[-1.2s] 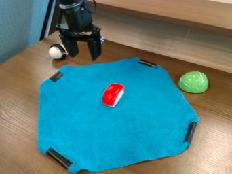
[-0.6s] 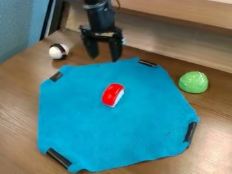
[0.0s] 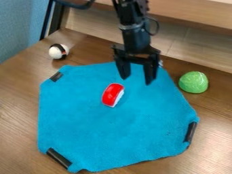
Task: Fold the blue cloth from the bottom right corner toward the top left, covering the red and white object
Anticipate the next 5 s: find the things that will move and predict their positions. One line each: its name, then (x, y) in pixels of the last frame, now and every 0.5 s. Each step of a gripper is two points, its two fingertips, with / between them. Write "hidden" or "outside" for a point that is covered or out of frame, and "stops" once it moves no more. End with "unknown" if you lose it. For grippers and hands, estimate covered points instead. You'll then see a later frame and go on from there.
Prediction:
blue cloth: (115, 115) (115, 115) (115, 115) (115, 115) (116, 115) (117, 115) (117, 116) (111, 116) (102, 114) (97, 108) (94, 100)
black robot gripper: (124, 79)/(148, 85) (150, 104)/(177, 114) (173, 122)/(203, 135) (175, 128)/(206, 143) (178, 130)/(207, 143) (182, 130)/(202, 139) (185, 132)/(192, 135) (167, 116)/(173, 118) (138, 89)/(142, 90) (112, 70)/(116, 71) (93, 60)/(97, 60)

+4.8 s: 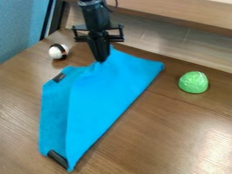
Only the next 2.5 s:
blue cloth: (95, 102) (93, 95) (91, 98) (89, 101) stops
black robot gripper: (99, 61)/(103, 62) (85, 57)/(89, 57) (78, 62)/(82, 62) (71, 76)/(82, 77) (66, 81)/(89, 83) (68, 70)/(92, 70)

